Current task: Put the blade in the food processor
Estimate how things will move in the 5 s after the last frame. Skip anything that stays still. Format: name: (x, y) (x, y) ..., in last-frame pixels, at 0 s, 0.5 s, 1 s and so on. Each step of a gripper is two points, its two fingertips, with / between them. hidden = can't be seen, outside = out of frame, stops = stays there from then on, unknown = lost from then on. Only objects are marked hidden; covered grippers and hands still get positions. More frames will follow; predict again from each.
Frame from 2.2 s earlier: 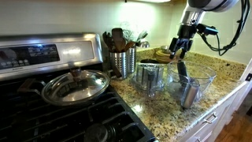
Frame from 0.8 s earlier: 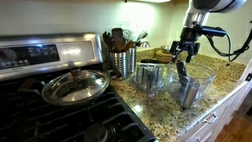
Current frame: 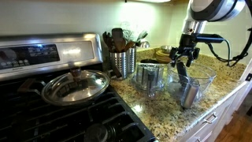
clear food processor bowl: (191, 83) (190, 82) (189, 81) (187, 81) stops
gripper: (187, 67)/(173, 67) (183, 69)/(176, 69) (183, 68)/(176, 68) (182, 67)/(175, 67) (181, 66)/(174, 66) (183, 67)/(176, 67) (185, 65)/(177, 65) (187, 68)/(179, 68) (190, 68)/(178, 68) (193, 68)/(176, 67) (193, 68)/(177, 67)

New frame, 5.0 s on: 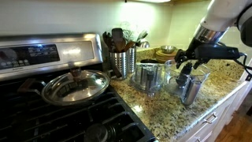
gripper: (193, 68)/(177, 67) (195, 63)/(178, 62) (201, 54)/(184, 54) (198, 57)/(190, 58) (193, 62)/(193, 62) (194, 68)/(193, 68) (194, 72)/(193, 72) (190, 69)/(189, 69) (189, 68)/(187, 68) (194, 61)/(184, 60) (198, 55)/(181, 54)

